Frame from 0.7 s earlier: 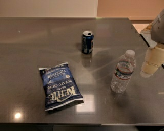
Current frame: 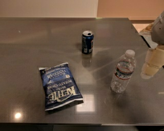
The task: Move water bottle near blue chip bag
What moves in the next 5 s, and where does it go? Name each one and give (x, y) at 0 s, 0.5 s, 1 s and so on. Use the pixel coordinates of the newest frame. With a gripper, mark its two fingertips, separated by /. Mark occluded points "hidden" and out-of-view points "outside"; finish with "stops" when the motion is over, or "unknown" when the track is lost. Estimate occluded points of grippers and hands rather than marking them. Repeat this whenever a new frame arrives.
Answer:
clear plastic water bottle: (123, 72) (123, 72) (123, 72) (123, 72) (123, 72) (121, 70) (113, 67) (105, 67) (95, 69) (89, 69) (85, 69)
robot gripper: (144, 77)/(140, 34) (140, 82)/(135, 38) (135, 86)/(130, 42) (128, 87)/(124, 47) (122, 81)/(120, 55) (118, 74)/(117, 58) (110, 70)/(109, 55) (101, 70)/(100, 55) (91, 71)/(91, 57) (84, 72)/(85, 58) (80, 72)/(81, 58)

